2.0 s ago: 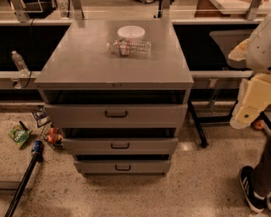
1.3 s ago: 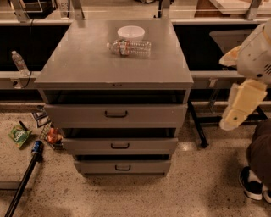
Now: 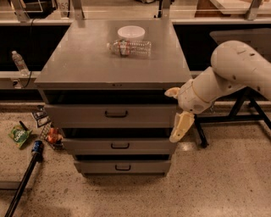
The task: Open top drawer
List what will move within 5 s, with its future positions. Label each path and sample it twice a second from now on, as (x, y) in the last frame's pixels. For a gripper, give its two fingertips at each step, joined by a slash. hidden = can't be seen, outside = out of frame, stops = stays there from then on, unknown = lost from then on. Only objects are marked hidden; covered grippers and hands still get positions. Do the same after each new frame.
gray top drawer: (116, 110) (116, 110) (116, 110) (116, 110) (116, 110) (116, 110) (116, 112) (116, 117) (115, 122) stops
robot gripper with yellow fingers: (165, 93)/(172, 141) (158, 95)/(166, 140) (153, 95)/(162, 139) (150, 96)/(158, 136) (148, 99)/(154, 132) (145, 102)/(150, 128) (146, 106)/(148, 121) (153, 115)/(155, 126) (160, 125)/(161, 131) (162, 120)/(163, 124) (164, 114)/(166, 118)

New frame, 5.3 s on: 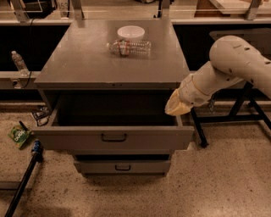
gray top drawer: (114, 122) (114, 122) (114, 122) (114, 122) (114, 123) (114, 126) (113, 128) (113, 131) (112, 133) stops
robot gripper with yellow fingers: (166, 111)/(167, 113) (158, 113)/(160, 115) (150, 116)/(152, 118) (146, 119)/(148, 121) (144, 126)/(146, 128) (146, 131)/(148, 133) (149, 136)/(151, 139) (153, 141)/(155, 144) (157, 147)/(159, 150) (157, 144)/(159, 146) (158, 146)/(160, 149)

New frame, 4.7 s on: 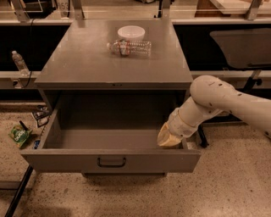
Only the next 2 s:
robot gripper with yellow fingers: (158, 143)/(160, 145) (158, 148)/(160, 150) (162, 138)/(164, 141) (167, 122)/(169, 124) (173, 105)/(175, 108)

